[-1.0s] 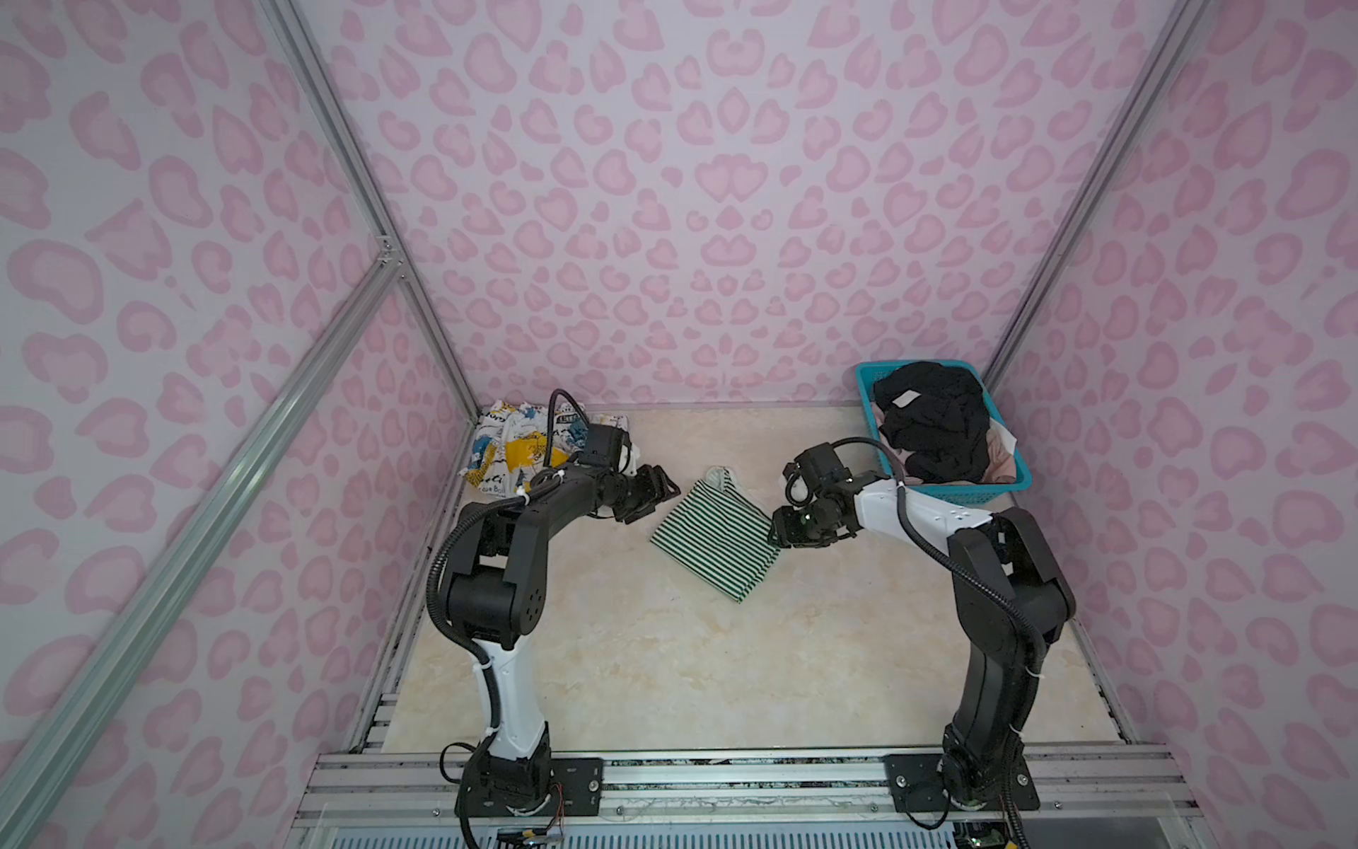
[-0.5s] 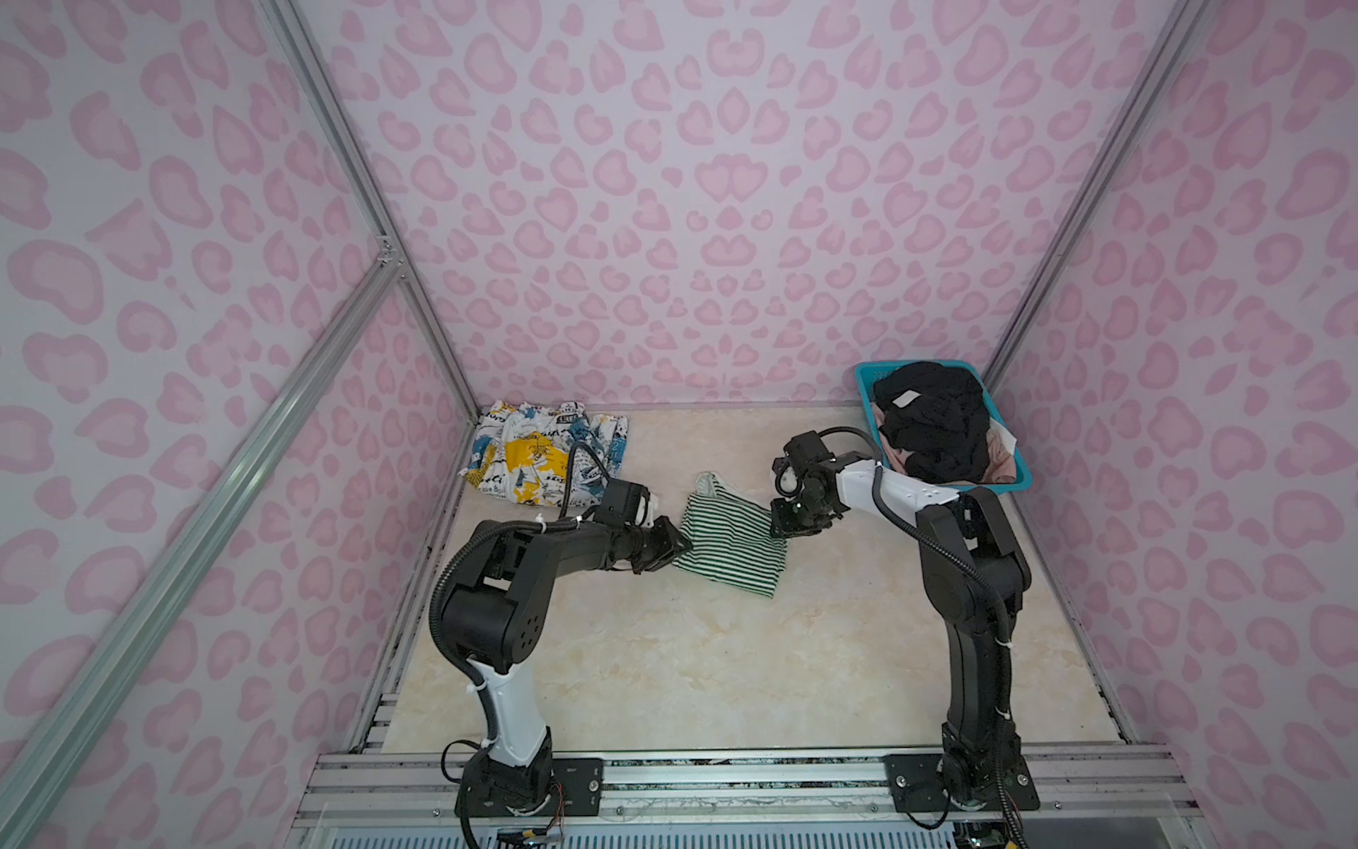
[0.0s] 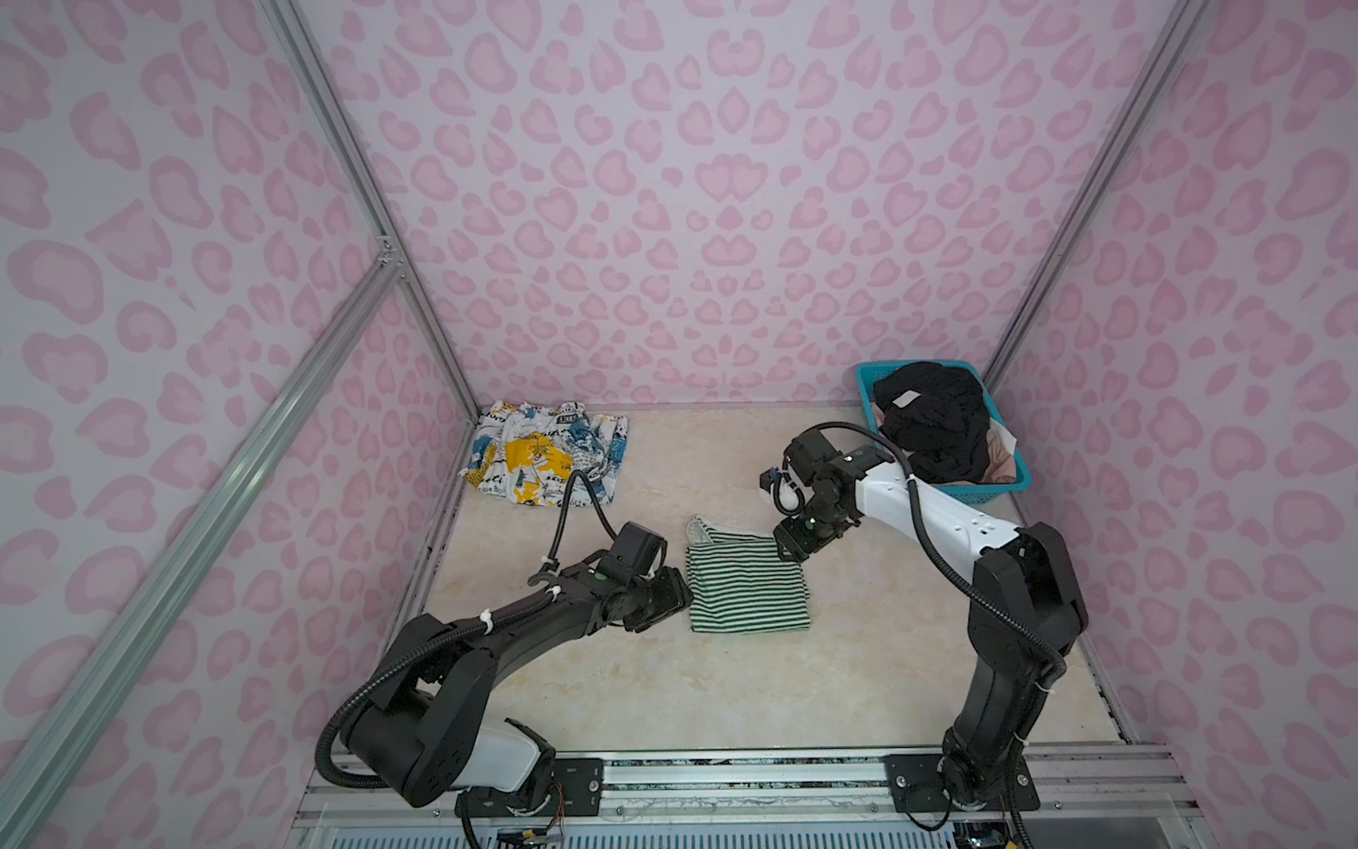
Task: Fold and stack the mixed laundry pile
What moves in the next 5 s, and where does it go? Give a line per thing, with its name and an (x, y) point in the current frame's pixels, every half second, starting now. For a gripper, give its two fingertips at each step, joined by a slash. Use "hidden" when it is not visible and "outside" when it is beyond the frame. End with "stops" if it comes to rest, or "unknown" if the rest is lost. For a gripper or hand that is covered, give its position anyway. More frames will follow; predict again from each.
green and white striped garment: (747, 579) (747, 579) (747, 579) (743, 565) (743, 545) (748, 536) (751, 531) (750, 534) (747, 540) (743, 541) (706, 507)
robot's left gripper: (666, 611)/(693, 597) (622, 589)/(656, 569) (611, 596)/(647, 577) (615, 592)/(650, 574) (635, 587)/(661, 574) (648, 562)/(678, 549) (676, 519)/(706, 510) (701, 547)/(720, 540) (677, 560)/(706, 549) (694, 535)/(705, 533) (676, 486)/(678, 486)
robot's right gripper: (781, 557)/(802, 542) (733, 559)/(744, 539) (735, 552)/(735, 551) (740, 528)/(741, 527) (744, 511)/(744, 510) (757, 497)/(767, 490) (783, 500)/(804, 491) (787, 543)/(807, 538) (783, 541)/(801, 535) (776, 544)/(793, 537) (797, 530)/(818, 523)

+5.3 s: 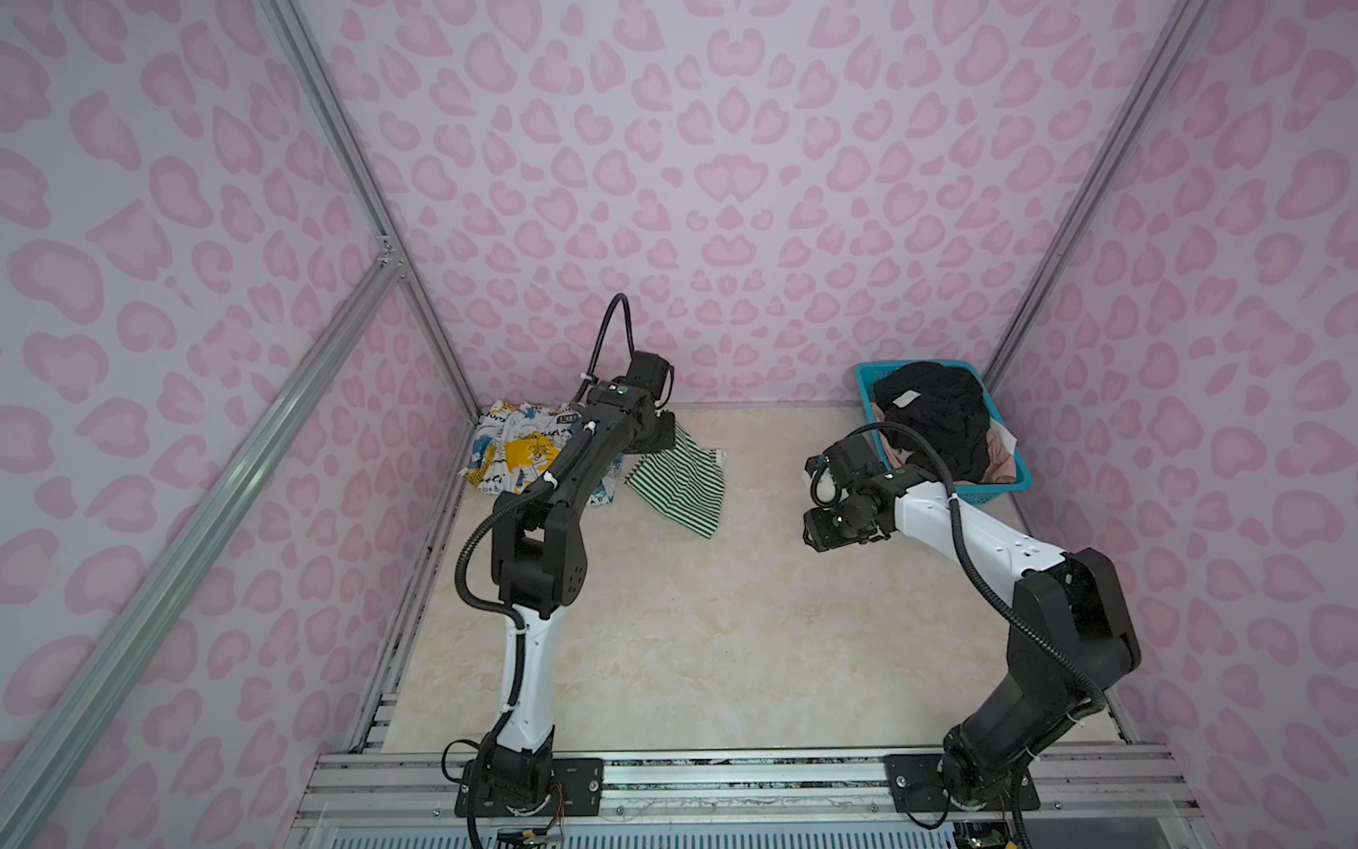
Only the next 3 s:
green and white striped garment: (679, 482) (586, 448) (554, 450) stops
robot's left gripper: (654, 443)/(656, 443) (555, 403)/(557, 403) (485, 415)/(517, 414) (497, 465)/(545, 458) (512, 524)/(564, 510) (520, 533)/(569, 520) (506, 532)/(555, 514)
robot's right gripper: (806, 539)/(827, 533) (812, 545)/(834, 539) (813, 542)/(835, 535) (840, 532)/(872, 523) (872, 527)/(927, 519) (879, 536)/(932, 533) (880, 519)/(933, 516)

